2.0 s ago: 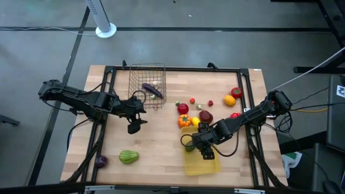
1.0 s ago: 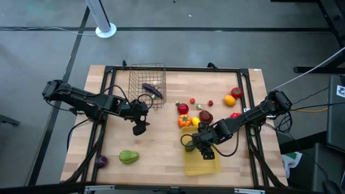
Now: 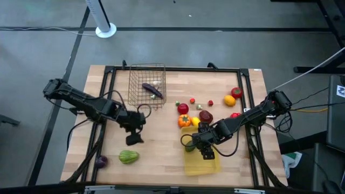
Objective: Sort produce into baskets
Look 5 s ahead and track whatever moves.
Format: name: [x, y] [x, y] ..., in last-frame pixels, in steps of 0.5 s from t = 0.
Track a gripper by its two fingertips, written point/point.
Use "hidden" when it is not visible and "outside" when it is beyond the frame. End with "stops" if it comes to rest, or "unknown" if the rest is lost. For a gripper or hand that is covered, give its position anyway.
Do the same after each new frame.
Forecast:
green ribbed squash: [129, 157] [129, 157] [129, 157] [129, 157] [128, 157] [132, 153] [145, 139] [154, 105] [152, 90] [150, 89] [149, 92]
robot's left gripper: [142, 131]/[143, 143] [139, 151]/[138, 162] [135, 150]/[136, 163] [134, 150]/[136, 163] [133, 150]/[134, 162] [136, 152]/[137, 159] [152, 136]/[154, 142] [160, 98]/[163, 103] [154, 83]/[159, 88] [153, 82]/[157, 87] [152, 83]/[158, 91]
robot's right gripper: [200, 151]/[198, 138] [200, 151]/[198, 138] [200, 151]/[198, 138] [200, 151]/[198, 138] [200, 151]/[198, 138] [199, 150]/[198, 137] [198, 148]/[197, 135] [198, 147]/[197, 134] [197, 145]/[196, 132] stops

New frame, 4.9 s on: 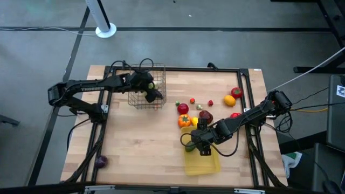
robot's right gripper: [196, 144]/[196, 131] [196, 131]/[197, 118] [193, 108]/[195, 97] [192, 103]/[195, 93] [192, 103]/[194, 95] [193, 101]/[194, 97] [193, 103]/[193, 100] [189, 122]/[188, 117] [195, 142]/[193, 137] [195, 141]/[192, 133] [194, 137]/[191, 129]

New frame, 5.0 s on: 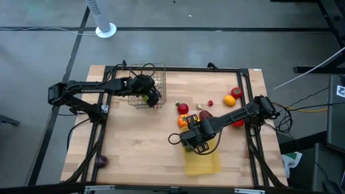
yellow-orange oval fruit: [230, 100] [230, 100] hidden [230, 100] [230, 100] [230, 100] [230, 100] [230, 100] [228, 102] [226, 105] [221, 106]
robot's right gripper: [194, 137]/[191, 129] [210, 122]/[209, 113] [224, 106]/[227, 99] [226, 104]/[232, 93] [223, 102]/[228, 92] [225, 103]/[230, 92] [228, 102]/[232, 91] [228, 103]/[231, 94] [228, 103]/[230, 97] [227, 107]/[229, 101] [218, 106]/[221, 101]

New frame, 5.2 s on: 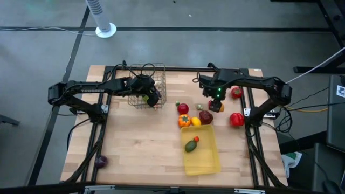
small red strawberry: [197, 139] [197, 139] [197, 139] hidden [191, 134] stops
yellow-orange oval fruit: [219, 107] hidden [201, 134] [201, 138] [204, 140] stops
robot's left gripper: [154, 87]/[160, 95] [154, 87]/[160, 95] [155, 87]/[160, 97] [153, 99]/[155, 110] [134, 133]/[136, 143] [113, 153]/[117, 163] [107, 157]/[106, 169] [101, 157]/[99, 169] [101, 155]/[98, 168] [104, 155]/[103, 166] [112, 158]/[112, 168]
robot's right gripper: [216, 107]/[218, 102] [205, 127]/[206, 120] [202, 142]/[201, 134] stops

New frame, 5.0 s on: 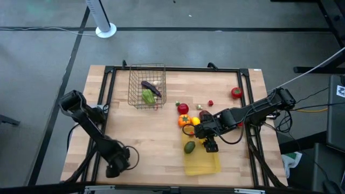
purple onion: hidden hidden [168, 132] [169, 102] hidden hidden hidden hidden [157, 94] stops
robot's left gripper: [112, 158]/[112, 168] [141, 153]/[142, 162] [168, 131]/[169, 139] [169, 100]/[171, 109] [151, 83]/[155, 92] [146, 85]/[150, 94] [145, 85]/[149, 97] [145, 85]/[150, 97] [145, 85]/[150, 96] [148, 83]/[153, 95] [148, 83]/[153, 95]
robot's right gripper: [202, 144]/[201, 132] [202, 144]/[201, 132] [202, 144]/[201, 132] [202, 144]/[201, 132] [202, 144]/[201, 132] [202, 144]/[200, 131] [201, 130]/[201, 118] [196, 111]/[197, 100] [200, 107]/[203, 97] [199, 108]/[201, 100] [198, 108]/[200, 101]

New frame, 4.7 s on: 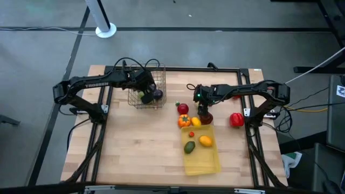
small green brussels sprout: hidden hidden hidden hidden [184, 96] [169, 85] hidden hidden hidden hidden hidden
robot's left gripper: [148, 83]/[153, 95] [148, 83]/[153, 95] [148, 83]/[153, 95] [148, 83]/[153, 95] [150, 80]/[155, 92] [152, 71]/[158, 83] [149, 68]/[156, 80] stops
robot's right gripper: [199, 108]/[200, 101] [198, 110]/[200, 104] [198, 110]/[200, 104] [198, 108]/[198, 105] [184, 98]/[185, 94] [167, 85]/[168, 82] [162, 90]/[163, 87] [161, 92]/[163, 86] [161, 92]/[164, 84] [174, 86]/[176, 77] [182, 90]/[184, 79]

